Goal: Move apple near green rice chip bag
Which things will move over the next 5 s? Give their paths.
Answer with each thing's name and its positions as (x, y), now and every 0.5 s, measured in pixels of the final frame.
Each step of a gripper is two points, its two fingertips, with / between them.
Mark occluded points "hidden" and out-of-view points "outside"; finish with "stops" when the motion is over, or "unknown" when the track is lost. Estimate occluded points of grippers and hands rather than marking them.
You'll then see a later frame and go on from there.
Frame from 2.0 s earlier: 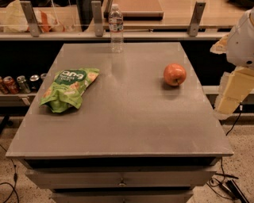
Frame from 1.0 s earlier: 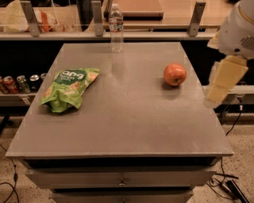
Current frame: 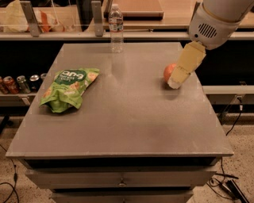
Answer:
robot gripper: (173, 87)/(202, 41) (170, 84)/(201, 43) (160, 76)/(200, 48) (153, 71)/(198, 50) (145, 65)/(196, 53) (145, 69)/(198, 59) (149, 74)/(203, 67) (151, 76)/(205, 71) (153, 79)/(207, 74) stops

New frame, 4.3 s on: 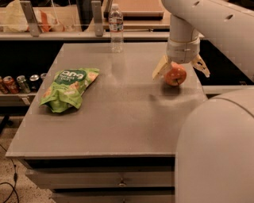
red apple: (175, 75) (175, 75) (175, 75) (175, 75) (174, 75) (173, 75) (172, 73) (174, 63) (174, 59) (167, 57) (156, 53)
robot gripper: (154, 80)/(208, 76) (154, 80)/(207, 76) (153, 79)/(206, 76) (152, 79)/(204, 75) (156, 79)/(195, 76) (161, 80)/(187, 77) (160, 78)/(185, 76) (161, 69)/(187, 66) (161, 65)/(187, 62) (154, 64)/(181, 61) (143, 59)/(170, 56)

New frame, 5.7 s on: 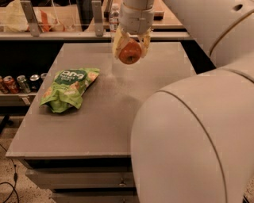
red apple: (130, 52) (127, 51) (117, 52) (108, 56) (105, 61) (108, 64) (110, 63) (110, 63) (111, 63) (112, 63) (114, 62)
robot gripper: (116, 58)/(143, 56) (113, 57)/(140, 56) (104, 57)/(131, 56) (95, 62)/(121, 60) (92, 66)/(118, 65) (96, 69)/(120, 67) (98, 69)/(122, 67) (98, 69)/(122, 67) (99, 69)/(123, 67) (97, 68)/(126, 66) (90, 65)/(136, 64)

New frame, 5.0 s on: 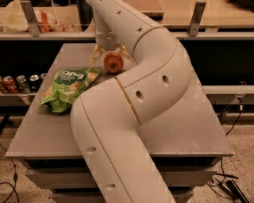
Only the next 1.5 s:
robot gripper: (90, 65)/(136, 64) (90, 63)/(136, 62) (90, 61)/(136, 60) (90, 59)/(136, 58)

